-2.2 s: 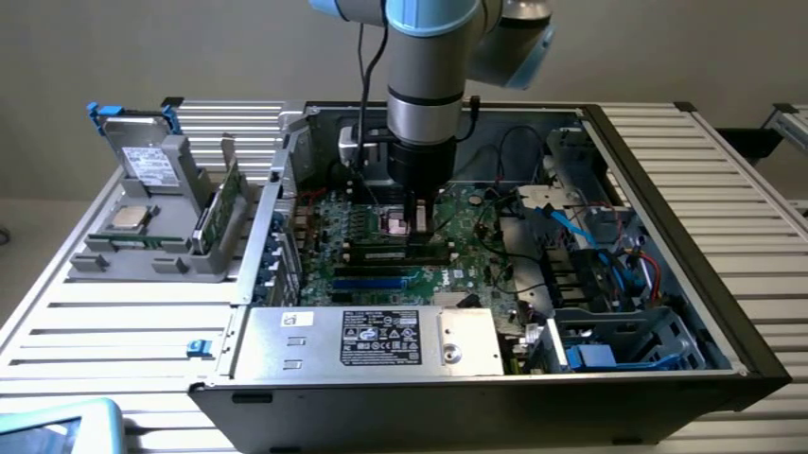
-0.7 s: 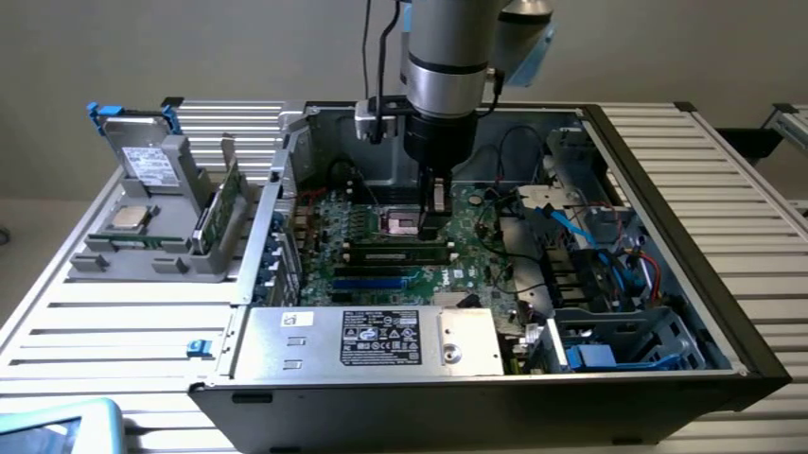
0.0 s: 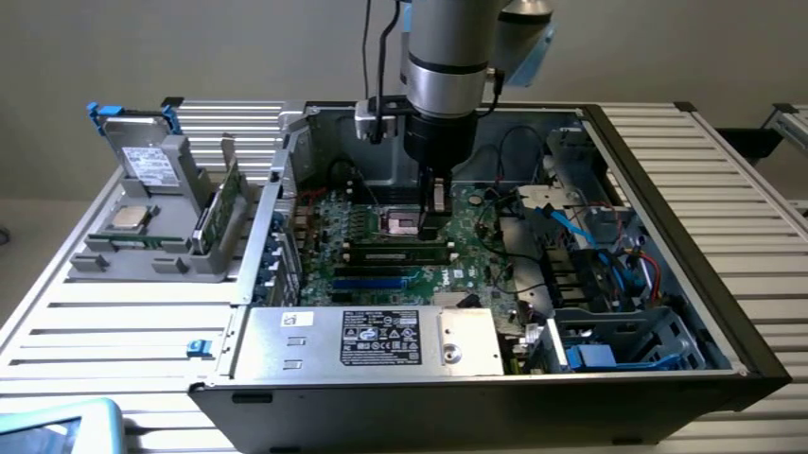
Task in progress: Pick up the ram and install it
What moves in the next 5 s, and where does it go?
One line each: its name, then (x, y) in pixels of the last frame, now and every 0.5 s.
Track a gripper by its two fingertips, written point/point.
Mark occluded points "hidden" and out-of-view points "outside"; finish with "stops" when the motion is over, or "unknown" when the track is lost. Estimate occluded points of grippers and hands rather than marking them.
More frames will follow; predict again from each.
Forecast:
gripper: (427, 230)/(427, 236) (427, 232)/(427, 234) (426, 234)/(426, 235) (427, 239)/(427, 239) (429, 242)/(429, 242) (429, 244)/(430, 245) (429, 247)/(429, 247) (429, 244)/(429, 244) (415, 241)/(415, 241) (405, 241)/(406, 242) (400, 242)/(400, 243)

